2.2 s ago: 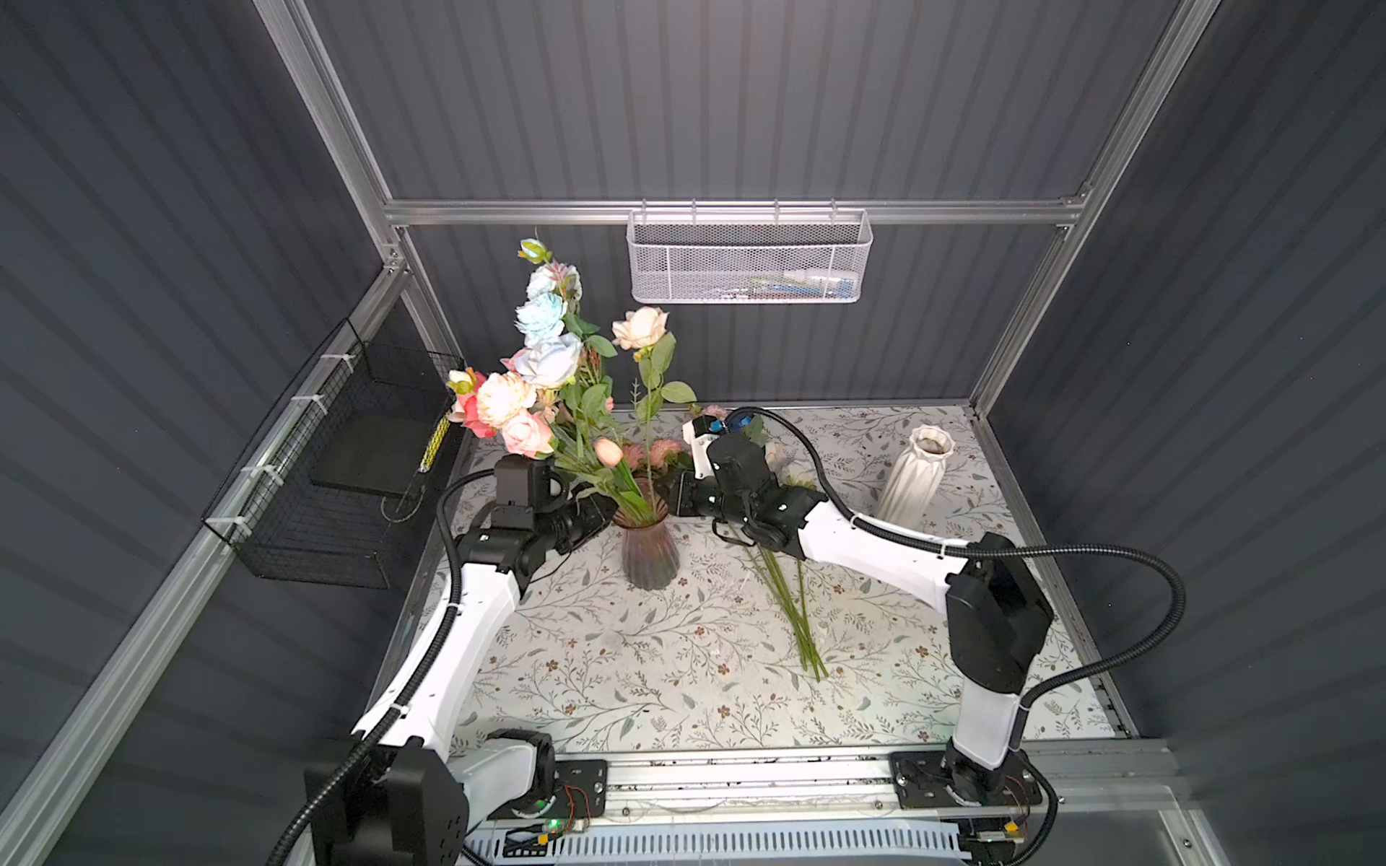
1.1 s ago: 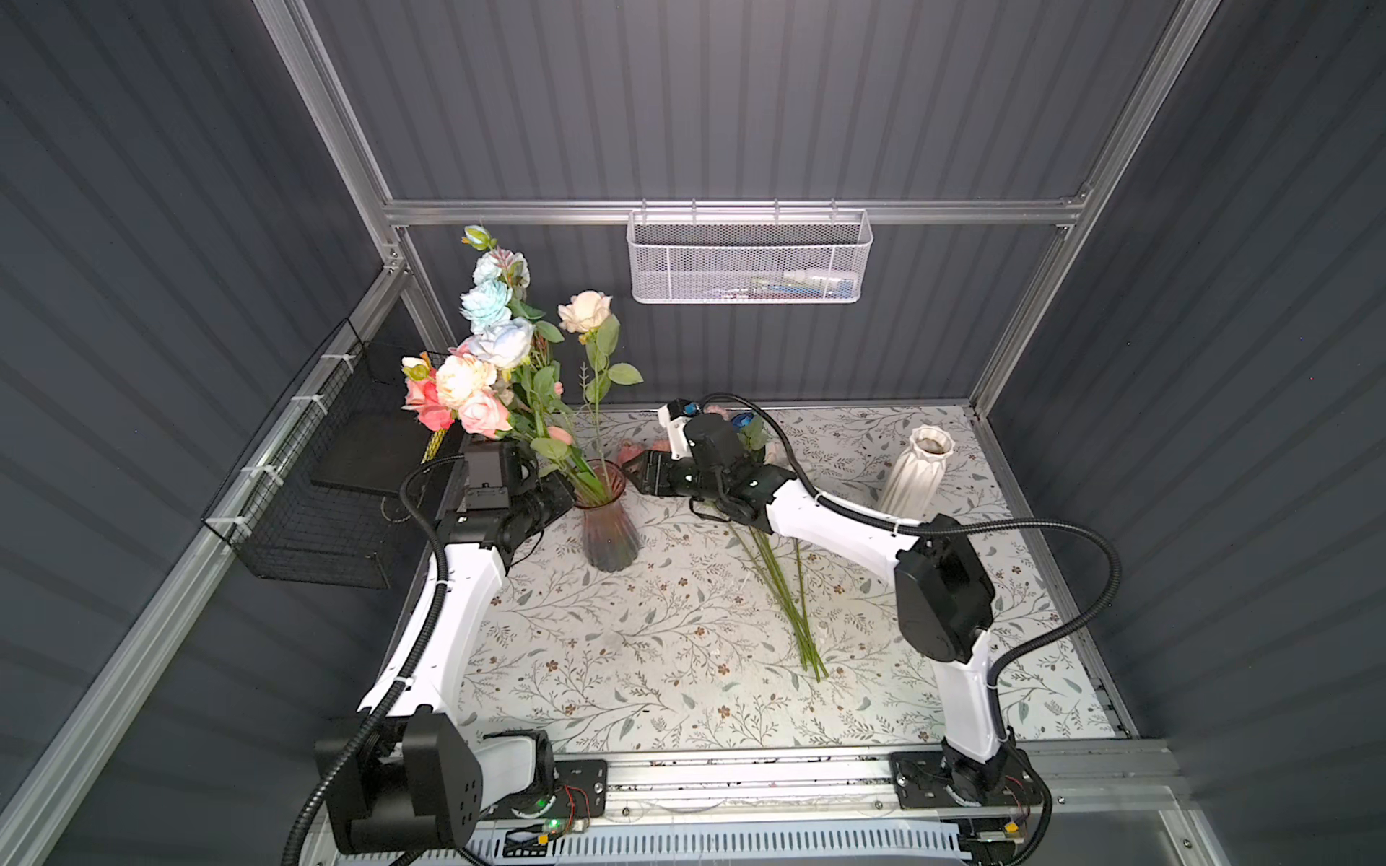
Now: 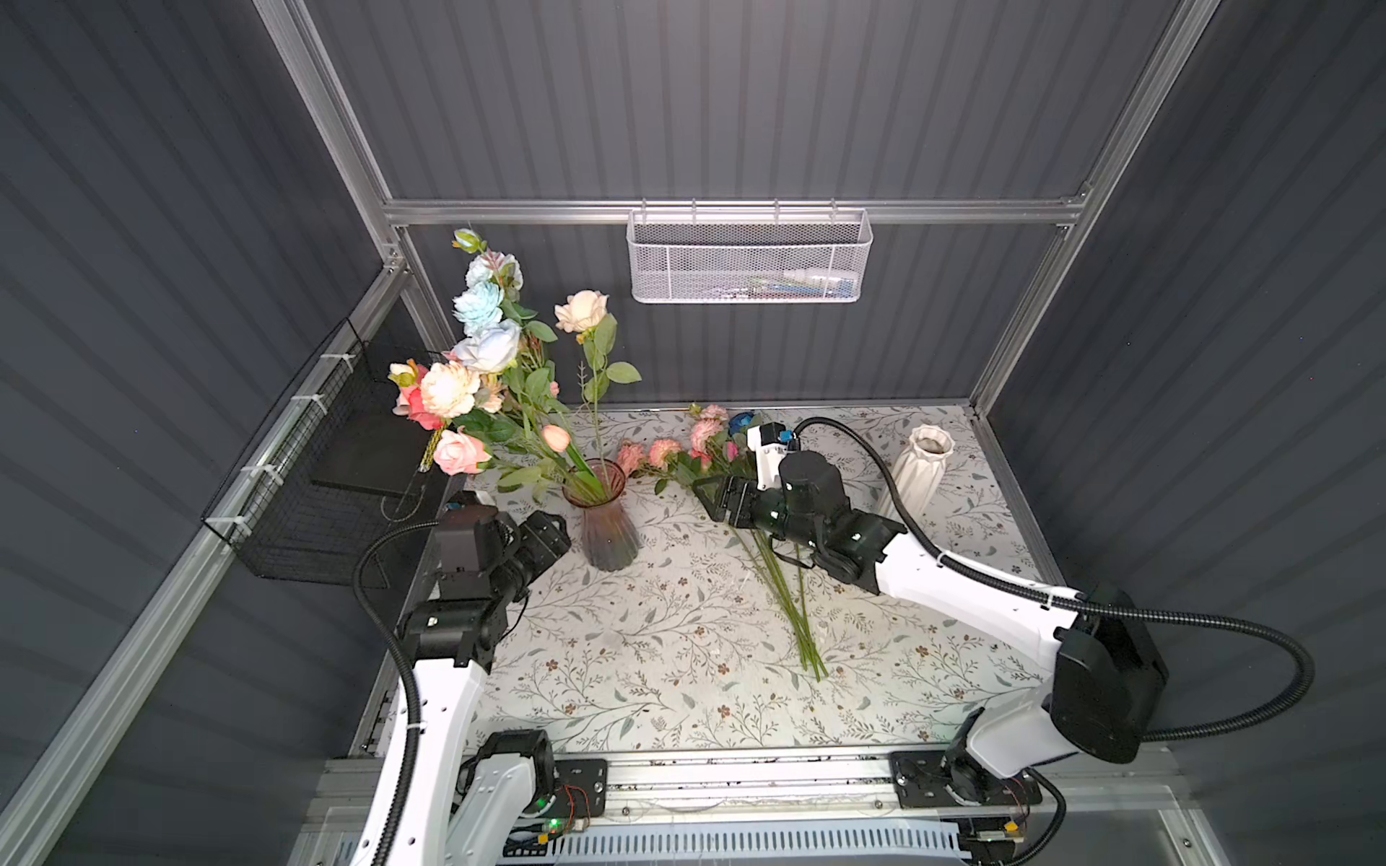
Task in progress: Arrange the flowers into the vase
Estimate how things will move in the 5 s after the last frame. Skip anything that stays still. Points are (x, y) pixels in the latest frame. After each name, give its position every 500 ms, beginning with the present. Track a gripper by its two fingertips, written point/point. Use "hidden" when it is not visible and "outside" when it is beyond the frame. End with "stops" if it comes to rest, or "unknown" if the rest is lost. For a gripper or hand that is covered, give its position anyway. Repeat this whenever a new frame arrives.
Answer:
white ribbed vase: (914, 481) (914, 481) (914, 481) (914, 481) (914, 481) (914, 481) (910, 486) (889, 494) (797, 534) (749, 565) (747, 563)
robot's left gripper: (526, 550)/(561, 520) (541, 591)/(580, 557) (586, 608)/(619, 578) (602, 595)/(634, 569) (606, 591)/(638, 568) (606, 589)/(638, 565) (606, 586)/(638, 563) stops
robot's right gripper: (694, 485)/(725, 489) (727, 523)/(761, 526) (815, 535)/(856, 541) (928, 456)/(974, 485) (950, 444)/(985, 472) (940, 448)/(960, 462) (946, 456)/(953, 460) (921, 468)/(927, 470) (828, 493)/(835, 494) (761, 523)/(767, 522) (744, 511)/(770, 507)

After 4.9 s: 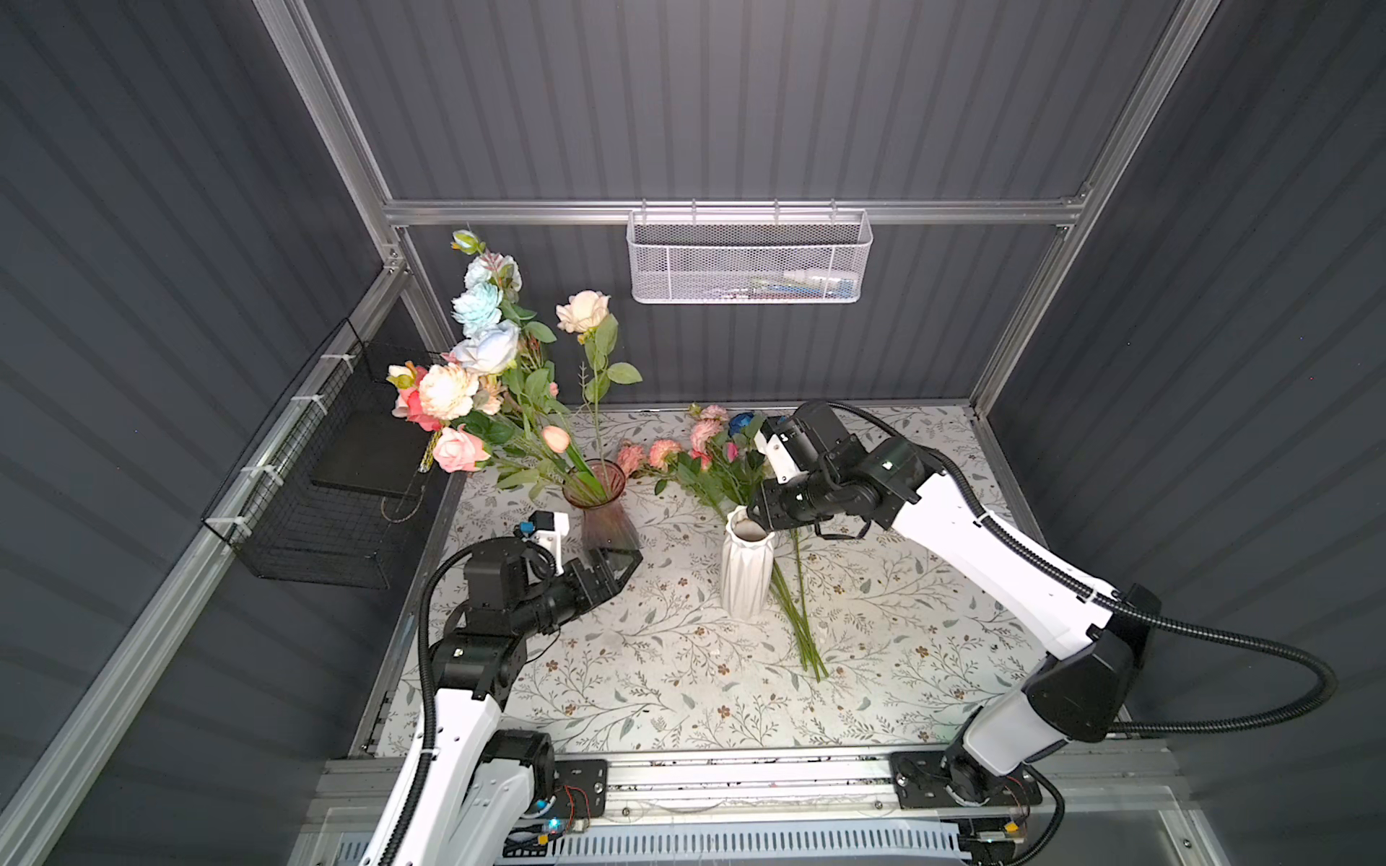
peach double-bloom flower stem: (697, 502) (697, 502) (697, 502) (697, 502) (723, 497) (783, 483) (795, 481) (795, 481) (794, 466) (806, 432) (831, 288)
pale pink peony stem: (738, 494) (738, 494) (738, 494) (738, 494) (763, 491) (818, 486) stops
blue rose: (758, 498) (758, 498) (758, 498) (758, 498) (781, 497) (838, 496) stops
coral pink rose: (736, 515) (736, 515) (736, 515) (736, 515) (760, 514) (812, 510) stops
magenta rosebud: (760, 524) (760, 524) (760, 524) (760, 524) (781, 522) (829, 518) stops
cream pink rose: (771, 528) (771, 528) (771, 528) (771, 528) (793, 528) (841, 526) stops
small white rose: (801, 537) (801, 537) (801, 537) (801, 537) (811, 537) (857, 542) stops
robot's left gripper: (607, 576)/(639, 556) (613, 574)/(645, 556) (612, 574)/(644, 556) (612, 575)/(644, 556) (615, 576)/(647, 557) (626, 578)/(658, 563) (663, 574)/(701, 568) (667, 557)/(707, 551) (665, 559)/(706, 553) (663, 554)/(705, 548) (661, 540)/(704, 536)
robot's right gripper: (747, 514)/(767, 511) (782, 505)/(825, 501) (785, 605)/(834, 595) (779, 619)/(815, 608) (797, 605)/(803, 604) (841, 600)/(849, 601) (841, 545)/(867, 549) (812, 521)/(829, 522) (809, 527)/(811, 527) (822, 506)/(824, 506) (852, 439)/(854, 439)

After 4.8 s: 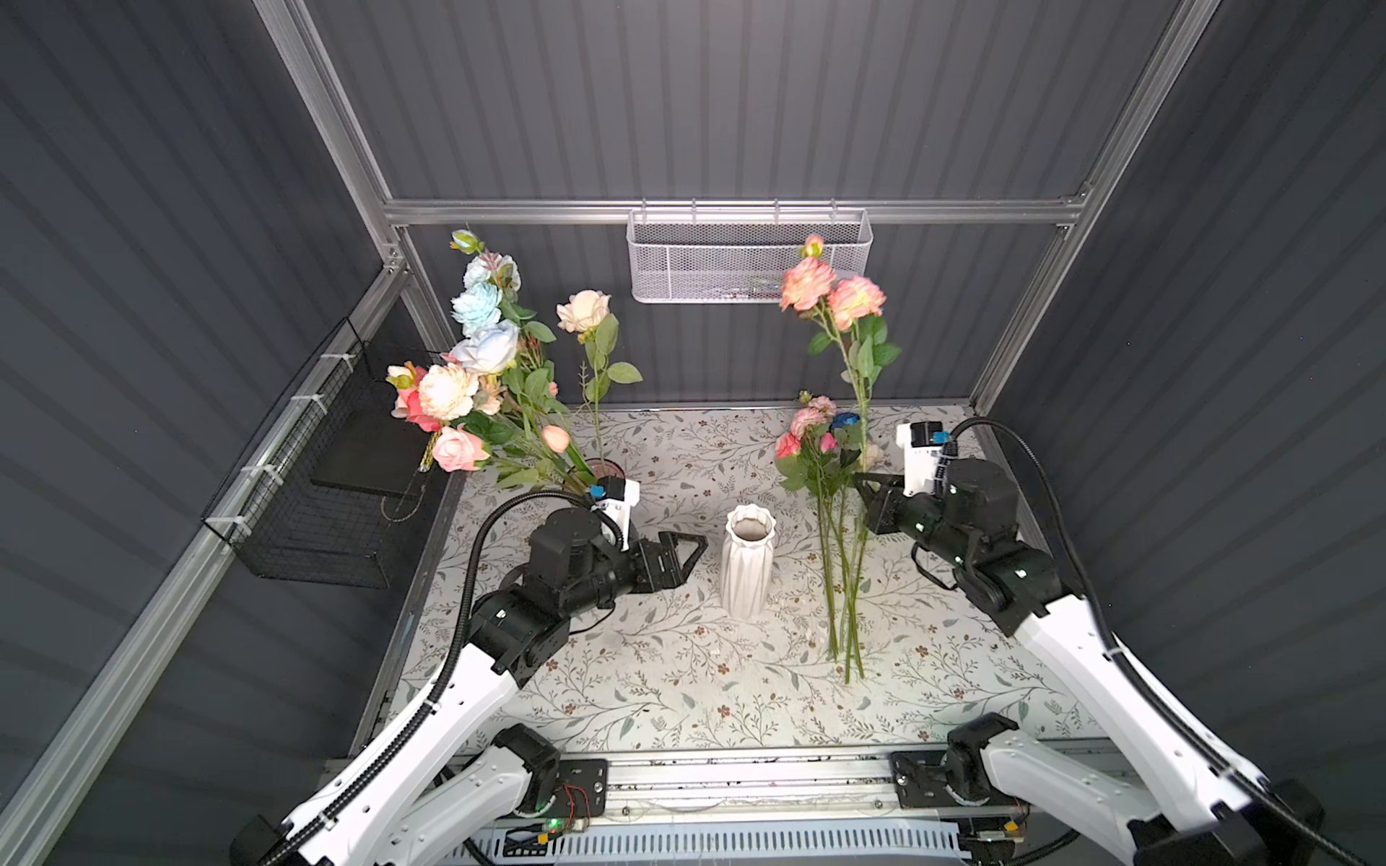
peach double-bloom flower stem: (845, 364) (810, 173) (682, 277) (719, 381) (692, 388) stops
pale pink peony stem: (825, 485) (825, 485) (825, 485) (825, 485) (825, 485) (825, 485) (825, 485) (828, 478) (832, 468) (867, 412) (833, 359)
robot's left gripper: (662, 547)/(704, 542) (659, 541)/(703, 536) (656, 542)/(700, 537) (658, 542)/(702, 536) (657, 540)/(701, 537) (657, 540)/(701, 537) (657, 543)/(701, 540) (656, 543)/(700, 540) (655, 543)/(699, 540) (656, 538)/(698, 543) (681, 518)/(711, 543)
robot's right gripper: (854, 478)/(857, 478) (800, 359)/(803, 358) (739, 405)/(741, 404) (740, 457)/(763, 448) (820, 488)/(848, 486) (827, 540)/(844, 543) (813, 510)/(825, 511) (818, 520)/(825, 521) (833, 506)/(835, 506) (877, 477)/(879, 478) (828, 499)/(830, 497)

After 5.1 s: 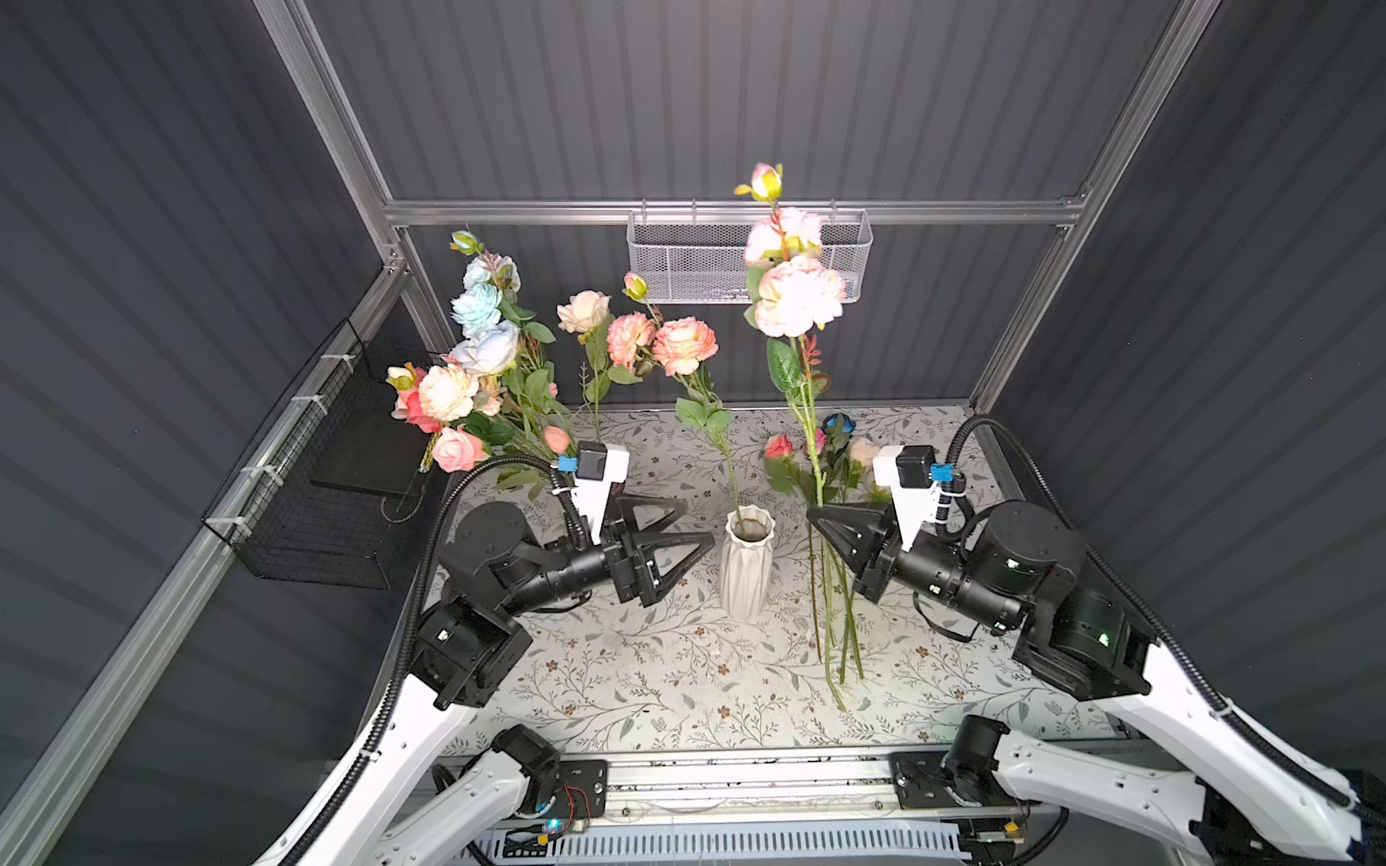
pale pink peony stem: (797, 346) (662, 379) (661, 341) (592, 207) (700, 235) (736, 377) stops
blue rose: (840, 498) (840, 498) (840, 498) (840, 498) (840, 498) (840, 498) (840, 498) (840, 498) (840, 498) (840, 498) (867, 473)
robot's left gripper: (686, 506)/(710, 540) (713, 482)/(722, 510) (719, 471)/(720, 473) (697, 353)/(699, 356) (730, 365)/(733, 367) (714, 393)/(748, 419) (647, 392)/(693, 437) (634, 502)/(675, 523) (632, 533)/(671, 546) stops
robot's right gripper: (807, 510)/(809, 508) (720, 542)/(721, 539) (714, 554)/(730, 526) (822, 529)/(843, 492) (831, 533)/(856, 500) (812, 535)/(844, 501) (812, 532)/(849, 514) (813, 542)/(842, 544) (821, 519)/(839, 524) (820, 515)/(827, 517) (844, 508)/(846, 509)

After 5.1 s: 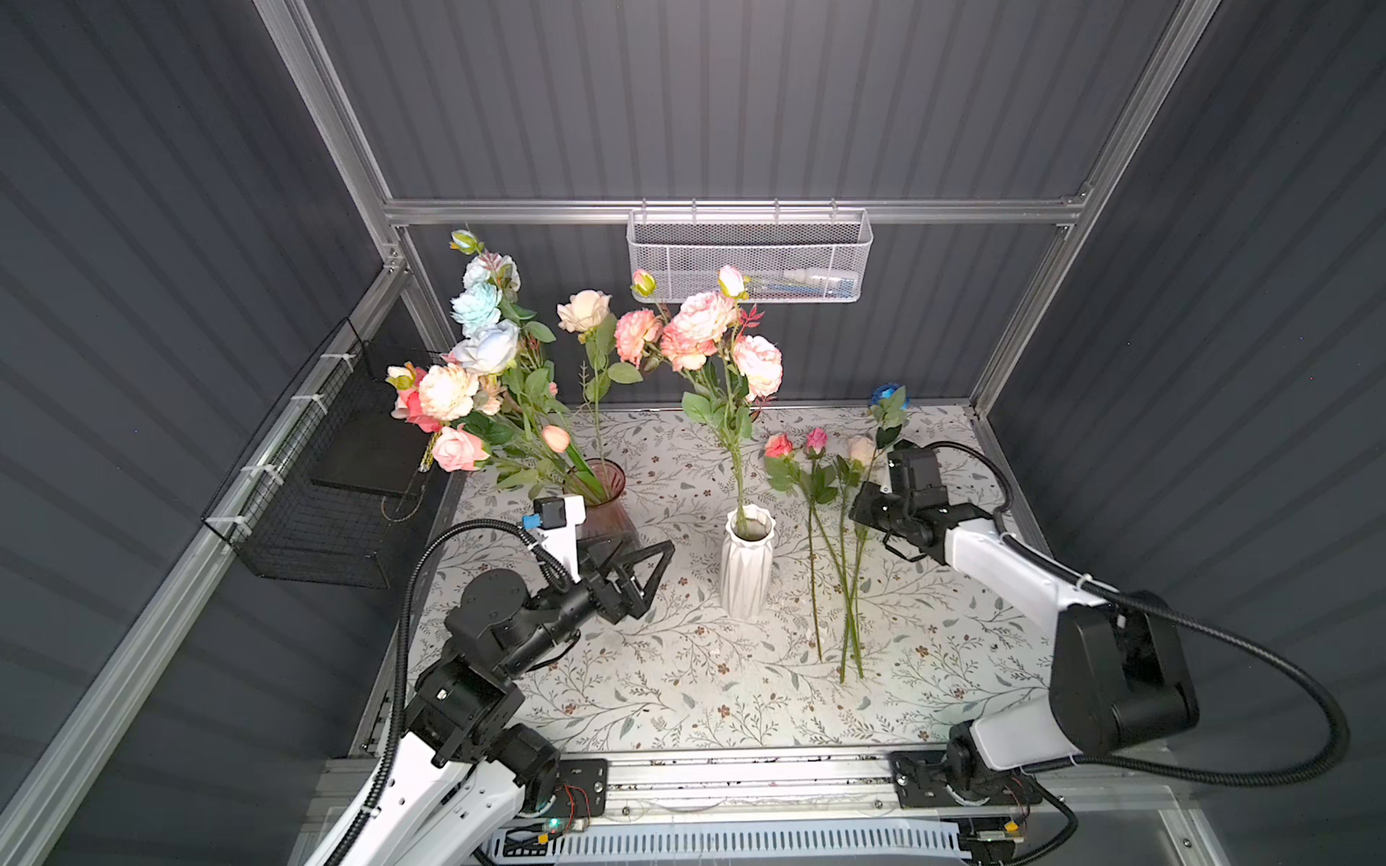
blue rose: (877, 463) (907, 359) (895, 243) (903, 247) (894, 269) (789, 386) (783, 401) stops
coral pink rose: (808, 515) (808, 515) (808, 515) (808, 515) (808, 515) (808, 515) (808, 515) (808, 515) (808, 515) (811, 510) (832, 486)
robot's right gripper: (858, 503)/(859, 503) (866, 452)/(867, 452) (810, 380)/(811, 380) (802, 371)/(804, 370) (794, 375)/(796, 374) (750, 464)/(771, 458) (786, 507)/(821, 495) (831, 550)/(856, 555) (821, 546)/(837, 547) (823, 554)/(828, 554) (824, 536)/(826, 536)

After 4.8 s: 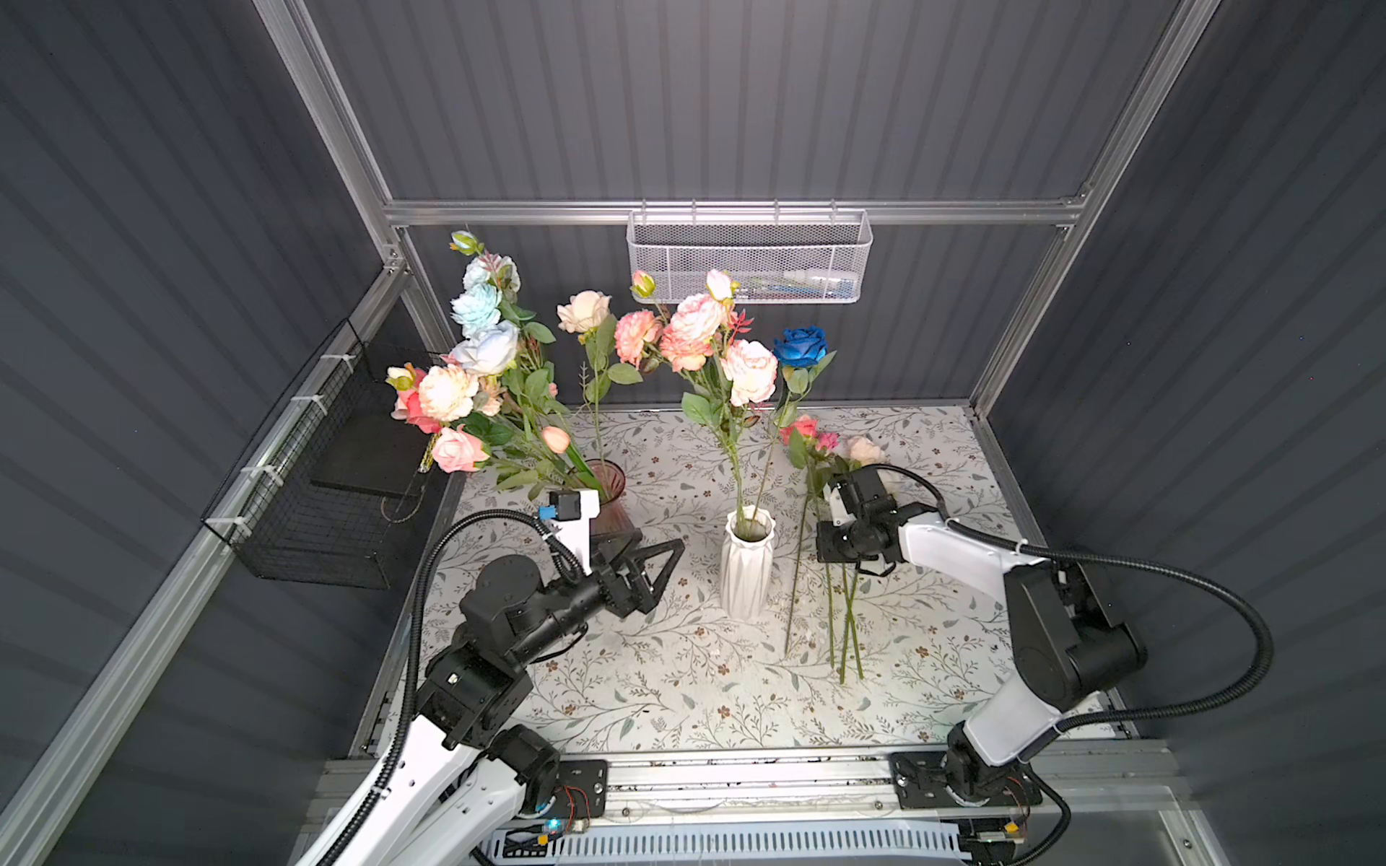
coral pink rose: (816, 500) (862, 459) (798, 445) (734, 431) (702, 421) (693, 354) (712, 290) (780, 336) (822, 445) (791, 422) (792, 422)
robot's left gripper: (642, 532)/(682, 544) (644, 524)/(682, 538) (655, 503)/(690, 530) (700, 474)/(717, 513) (714, 487)/(718, 498) (711, 448)/(712, 451) (713, 361)/(715, 364) (745, 396)/(750, 401) (704, 387)/(762, 426) (671, 452)/(720, 487) (667, 525)/(712, 543)
robot's right gripper: (821, 547)/(823, 547) (854, 526)/(856, 527) (893, 502)/(894, 502) (772, 543)/(773, 541) (723, 558)/(724, 556) (771, 557)/(789, 527) (845, 538)/(867, 512) (850, 540)/(875, 514) (838, 549)/(871, 520) (815, 584)/(853, 564) (840, 559)/(869, 567)

